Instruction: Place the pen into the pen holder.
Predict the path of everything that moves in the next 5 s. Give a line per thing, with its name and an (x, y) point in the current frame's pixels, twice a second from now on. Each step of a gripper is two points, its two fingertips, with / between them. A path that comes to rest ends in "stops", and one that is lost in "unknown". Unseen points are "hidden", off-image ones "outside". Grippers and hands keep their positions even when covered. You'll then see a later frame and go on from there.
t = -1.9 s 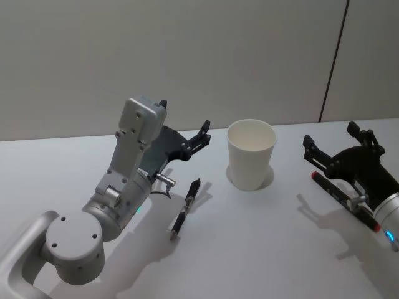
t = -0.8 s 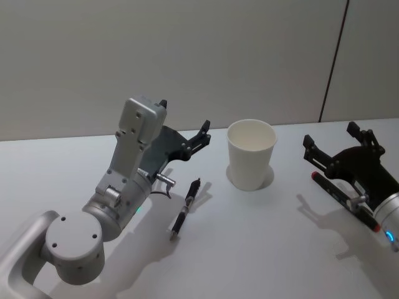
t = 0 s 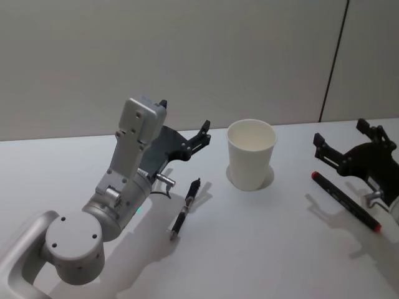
robot's right gripper: (317, 137)/(358, 122) (335, 143)/(377, 128) (344, 165)/(385, 151) (346, 186)/(386, 172) (347, 193)/(387, 180) (339, 193)/(378, 179) (329, 199)/(366, 185) (324, 201)/(357, 187) (325, 200)/(350, 190) (328, 198)/(349, 190) (332, 195)/(350, 188)

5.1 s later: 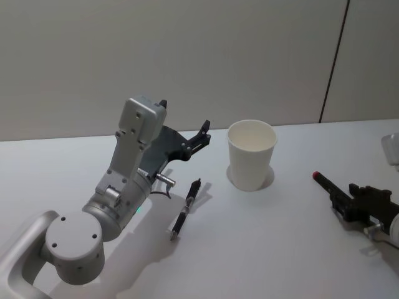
black marker with red ends: (347, 202) (349, 200) (349, 182) (347, 160) (326, 116) (293, 81) (274, 73) (260, 78) (247, 86) (244, 98) (246, 119)
robot's right gripper: (333, 195)/(350, 188) (340, 193)/(346, 190) (339, 184)/(346, 181) (339, 155)/(346, 152) (320, 107)/(327, 105) (284, 70)/(290, 67) (266, 65)/(272, 61) (252, 71)/(259, 67) (239, 79)/(245, 75) (233, 86)/(239, 82) (230, 94)/(236, 90)

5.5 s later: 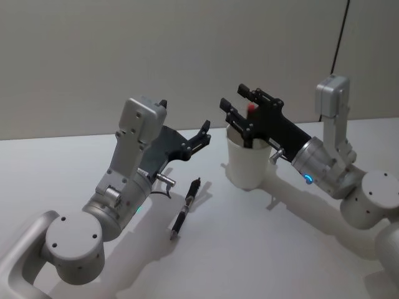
robot's left gripper: (165, 105)/(205, 125) (165, 105)/(205, 125) (165, 105)/(205, 125) (165, 105)/(205, 125) (165, 105)/(205, 125) (165, 105)/(205, 125) (165, 105)/(205, 125) (165, 106)/(205, 126) (162, 118)/(201, 138) (158, 143)/(197, 163) (159, 175)/(198, 194)
robot's right gripper: (223, 101)/(239, 88) (218, 106)/(247, 82) (247, 84)/(281, 64) (271, 80)/(307, 63) (280, 97)/(318, 81) (294, 119)/(334, 105) (306, 137)/(349, 124) stops

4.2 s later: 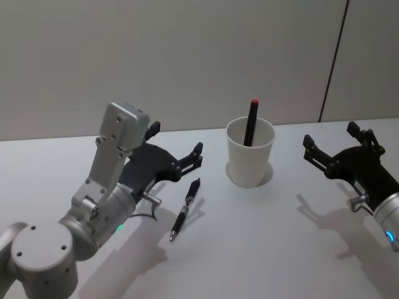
robot's left gripper: (159, 127)/(199, 148) (158, 157)/(198, 177) (159, 186)/(199, 204) (161, 202)/(200, 219) (165, 208)/(203, 225) (168, 209)/(205, 226) (167, 210)/(204, 226) (165, 211)/(203, 227) (173, 214)/(195, 223) (180, 219)/(186, 221) (180, 219)/(186, 221)

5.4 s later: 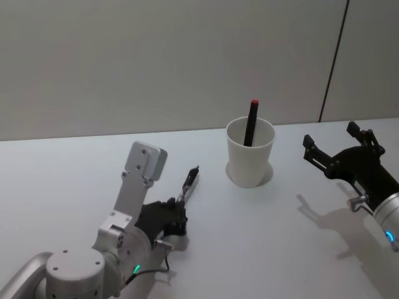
black and silver ballpoint pen: (181, 197) (162, 161) (155, 127) (173, 111) (199, 109) (218, 113) (230, 117) (239, 118) (243, 116) stops
robot's left gripper: (174, 205)/(180, 207) (155, 169)/(161, 171) (145, 140)/(152, 140) (165, 122)/(172, 123) (194, 123)/(200, 125) (211, 127)/(216, 129) (222, 130)/(228, 133) (229, 130)/(235, 133) (232, 130)/(238, 133) stops
robot's right gripper: (307, 138)/(349, 125) (307, 138)/(349, 125) (307, 138)/(349, 125) (307, 138)/(349, 125) (307, 138)/(349, 125) (307, 138)/(349, 125) (307, 138)/(349, 125) (307, 138)/(349, 125) (306, 137)/(348, 123) (301, 127)/(341, 114) (296, 111)/(329, 105)

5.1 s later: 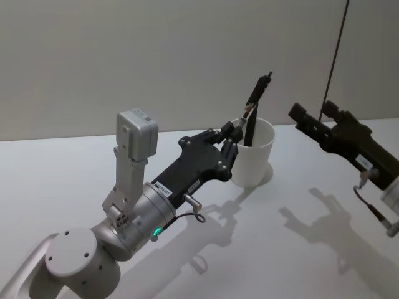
black and silver ballpoint pen: (244, 116) (244, 116) (244, 116) (244, 116) (244, 116) (244, 116) (244, 116) (244, 116) (245, 117) (245, 122) (245, 126)
robot's left gripper: (233, 129)/(239, 133) (233, 129)/(239, 133) (233, 129)/(239, 133) (233, 129)/(239, 133) (233, 129)/(239, 133) (233, 129)/(239, 133) (233, 129)/(239, 133) (233, 129)/(239, 133) (233, 130)/(239, 133) (233, 130)/(239, 133) (228, 124)/(248, 135)
robot's right gripper: (294, 108)/(326, 104) (277, 101)/(304, 103) (262, 101)/(286, 105) (254, 97)/(279, 103) (244, 94)/(267, 101) (237, 92)/(260, 98) (232, 91)/(253, 96) (235, 91)/(246, 94) (239, 93)/(243, 94) stops

